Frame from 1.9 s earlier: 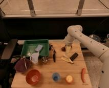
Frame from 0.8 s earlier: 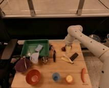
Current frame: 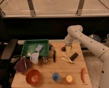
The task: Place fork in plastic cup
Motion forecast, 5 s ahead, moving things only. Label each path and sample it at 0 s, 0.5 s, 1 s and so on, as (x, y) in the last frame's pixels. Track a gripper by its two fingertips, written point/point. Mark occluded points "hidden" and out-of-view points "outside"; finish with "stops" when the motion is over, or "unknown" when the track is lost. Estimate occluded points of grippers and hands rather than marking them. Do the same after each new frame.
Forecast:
robot's right gripper: (66, 54)/(62, 44) (66, 53)/(62, 44) (61, 52)/(54, 44) (51, 52)/(42, 45) (44, 53)/(33, 48) (44, 53)/(33, 48) (46, 51)/(34, 48) (39, 48)/(26, 47) (34, 48)/(21, 49) (31, 50)/(18, 51) (29, 53)/(17, 54)

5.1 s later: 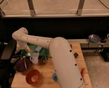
metal fork: (25, 63) (25, 63) (24, 62) (23, 61) (25, 57) (28, 52) (34, 50) (44, 53) (47, 57) (51, 60) (53, 59)
robot's right gripper: (29, 53)/(17, 54) (29, 55)/(16, 56) (28, 57)/(18, 58) (24, 57)/(21, 57) (25, 54)/(24, 54) (31, 50)/(30, 50) (38, 47)/(37, 47) (47, 50)/(47, 50) (54, 59)/(54, 59) (54, 59)/(54, 58) (57, 58)/(56, 57)

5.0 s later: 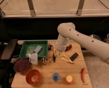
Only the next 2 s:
metal fork: (53, 59) (56, 67) (58, 72) (59, 72) (59, 73)
robot's right gripper: (57, 58)/(56, 57) (60, 65)/(59, 65) (62, 70)/(62, 69) (64, 72)/(63, 72) (64, 72)/(63, 72)

